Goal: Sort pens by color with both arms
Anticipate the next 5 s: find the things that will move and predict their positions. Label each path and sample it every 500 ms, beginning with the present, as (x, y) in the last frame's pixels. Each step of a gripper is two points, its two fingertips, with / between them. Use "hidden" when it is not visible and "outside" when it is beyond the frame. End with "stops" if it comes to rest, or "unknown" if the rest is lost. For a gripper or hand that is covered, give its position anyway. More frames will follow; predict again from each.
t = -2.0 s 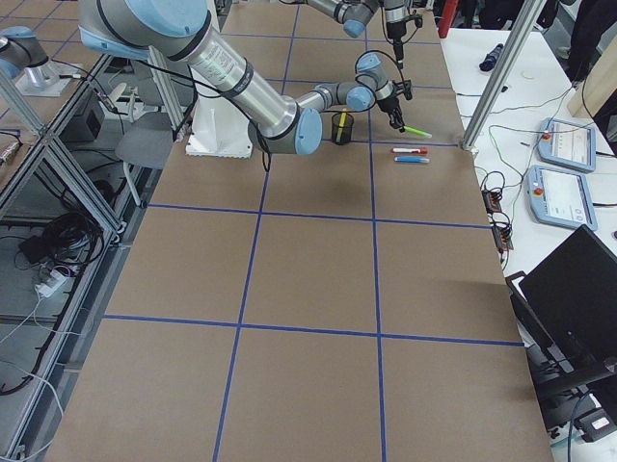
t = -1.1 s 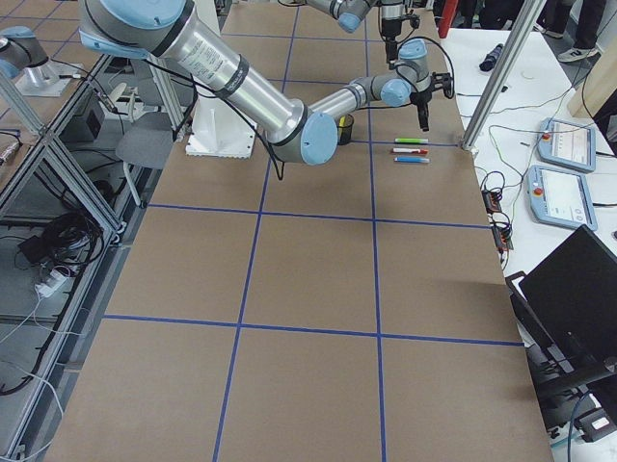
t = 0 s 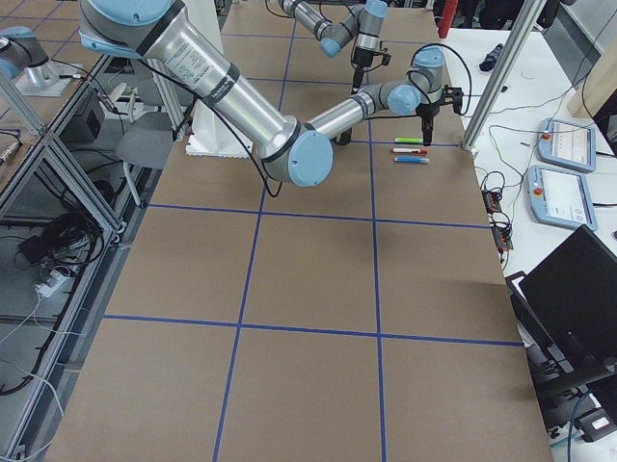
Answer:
robot's left gripper: (354, 94)/(353, 98) (350, 99)/(348, 102) (345, 105)/(343, 107) (343, 110)/(342, 112) (343, 111)/(342, 113) (343, 111)/(342, 112) (345, 111)/(345, 112) (347, 111)/(346, 113) (346, 111)/(346, 112) (347, 110)/(347, 111) (356, 97)/(356, 97)

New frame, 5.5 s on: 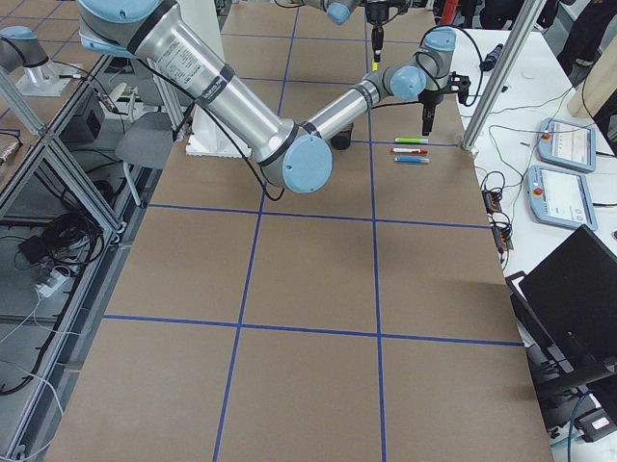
yellow highlighter pen: (374, 70) (391, 71) (409, 72) (413, 86) (413, 106) (413, 125) (413, 133) stops
robot's left gripper: (376, 64)/(376, 64) (409, 41)/(410, 41) (409, 52)/(410, 53) (408, 82)/(410, 83) (414, 98)/(416, 100) (412, 110)/(414, 112) (409, 110)/(413, 117) (423, 82)/(424, 93) (426, 50)/(425, 63) (412, 4)/(405, 17) outside/(375, 10)
robot's right gripper: (426, 115)/(425, 135) (424, 129)/(420, 149) (418, 158)/(419, 179) (410, 177)/(411, 200) (409, 179)/(409, 202) (410, 178)/(410, 201) (410, 179)/(410, 202) (411, 179)/(411, 202) (415, 181)/(415, 205) (413, 187)/(411, 211) (398, 210)/(395, 236)

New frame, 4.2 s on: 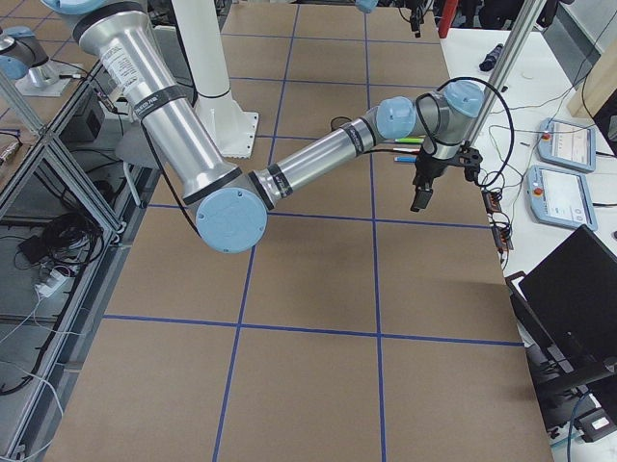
robot's left gripper: (422, 25)/(419, 38) outside/(388, 11) outside/(373, 2) outside outside outside stops
robot's right gripper: (415, 186)/(414, 210) (407, 192)/(404, 217) (383, 239)/(381, 269) (357, 278)/(354, 311) (336, 289)/(331, 322) (343, 289)/(338, 322) (345, 293)/(341, 326) stops

